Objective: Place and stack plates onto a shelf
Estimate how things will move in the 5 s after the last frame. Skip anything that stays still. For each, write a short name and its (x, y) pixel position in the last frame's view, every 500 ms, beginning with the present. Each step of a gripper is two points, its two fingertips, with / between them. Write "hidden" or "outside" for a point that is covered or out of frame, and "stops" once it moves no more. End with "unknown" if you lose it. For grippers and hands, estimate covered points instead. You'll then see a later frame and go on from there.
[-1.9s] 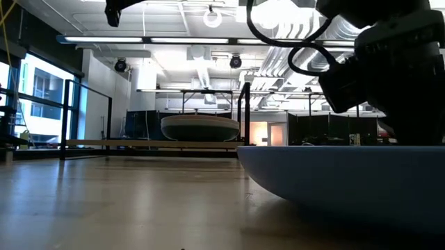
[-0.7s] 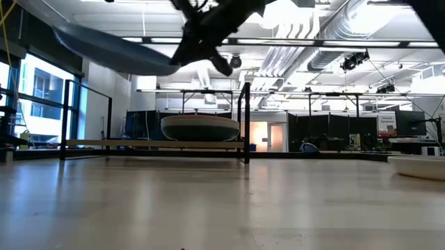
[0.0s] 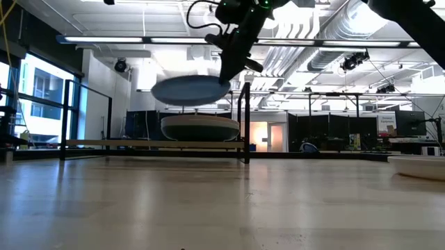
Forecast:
blue plate: (191, 91) (193, 93) (154, 74) (151, 82) (152, 87) (165, 78) (162, 73) (160, 70) (161, 67) (160, 61) (156, 53)
robot's left gripper: outside outside outside outside (134, 12)/(137, 1) (126, 42)/(131, 28) (119, 61)/(127, 50) (129, 53)/(137, 41) (113, 45)/(119, 31) (114, 52)/(120, 39) (123, 52)/(129, 39)
robot's right gripper: (220, 84)/(220, 84) (221, 84)/(221, 84) (187, 76)/(187, 76) (158, 99)/(158, 99) (189, 79)/(189, 79) (197, 75)/(197, 75) (195, 73)/(195, 73) (191, 71)/(191, 71) (192, 70)/(192, 70) (192, 67)/(192, 67) (189, 64)/(189, 64)

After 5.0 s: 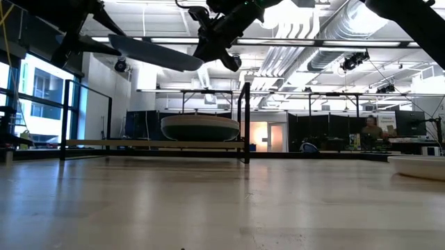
blue plate: (156, 53) (152, 54) (142, 42) (140, 56) (134, 93) (127, 104) (124, 115) (121, 121) (117, 127) (114, 131) (114, 131)
robot's left gripper: (123, 52)/(129, 39) (122, 51)/(123, 50) (112, 49)/(112, 49) (113, 63)/(113, 63) (101, 98)/(101, 98) (95, 104)/(95, 104) (91, 113)/(95, 112) (88, 110)/(98, 106) (77, 108)/(90, 105) (84, 97)/(96, 93) (101, 103)/(102, 103)
robot's right gripper: (189, 64)/(189, 64) (190, 63)/(190, 63) (220, 48)/(226, 56) (248, 44)/(252, 49) (254, 46)/(258, 51) (254, 46)/(258, 51) (253, 46)/(257, 51) (250, 43)/(255, 49) (247, 41)/(252, 47) (245, 40)/(250, 46) (251, 40)/(256, 47)

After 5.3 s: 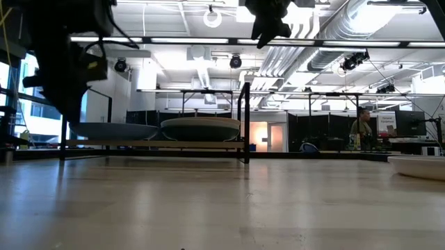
cream plate: (439, 168) (439, 168) (439, 168) (439, 168) (439, 168) (439, 168) (439, 168) (439, 168) (436, 168) (412, 169) (367, 168)
robot's left gripper: (79, 123)/(79, 123) (90, 121)/(90, 121) (123, 64)/(123, 64) outside outside outside outside outside outside outside outside
robot's right gripper: (252, 40)/(257, 47) (250, 40)/(255, 47) (270, 41)/(272, 48) outside outside outside/(311, 15) outside outside outside (432, 181)/(432, 181) (330, 160)/(330, 160)

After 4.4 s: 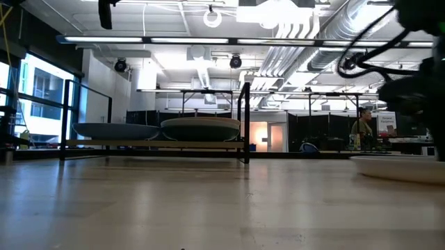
cream plate: (421, 169) (376, 168) (339, 168) (339, 168) (346, 169) (355, 169) (244, 45) (159, 51) (137, 68) (128, 82) (119, 95)
robot's right gripper: outside (348, 174)/(348, 174) (368, 127)/(368, 127) (384, 136)/(398, 147) (384, 158)/(402, 170) (387, 166)/(389, 167) (285, 71)/(285, 71) (188, 60)/(188, 60) (194, 80)/(194, 80) (169, 101)/(169, 101) (152, 111)/(152, 111)

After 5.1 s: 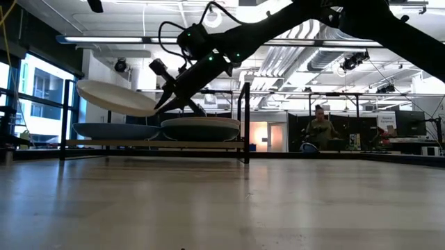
cream plate: (118, 98) (116, 119) (115, 128) stops
pale green plate: hidden hidden hidden hidden hidden hidden hidden hidden hidden (369, 121) (161, 35)
robot's right gripper: (152, 111)/(152, 111) (146, 102)/(154, 111) (169, 74)/(178, 84) (230, 53)/(235, 64) outside/(271, 9) (295, 10)/(295, 35) outside outside outside (396, 113)/(396, 113) (215, 63)/(215, 63)

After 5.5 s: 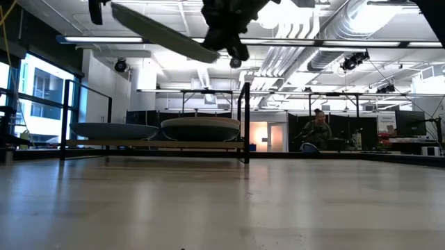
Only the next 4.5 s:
pale green plate: (165, 33) (186, 45) (163, 41) (125, 55) (129, 87) (119, 101) (116, 111) (114, 121) (113, 125) (113, 125)
robot's left gripper: outside (140, 1)/(140, 1) outside outside outside outside outside outside outside outside
robot's right gripper: (201, 51)/(201, 51) (216, 64)/(216, 64) (199, 56)/(199, 56) (160, 65)/(160, 65) (161, 105)/(161, 105) (153, 108)/(153, 109) (151, 103)/(160, 115) (166, 41)/(171, 57) (248, 11)/(250, 31) outside/(266, 9)

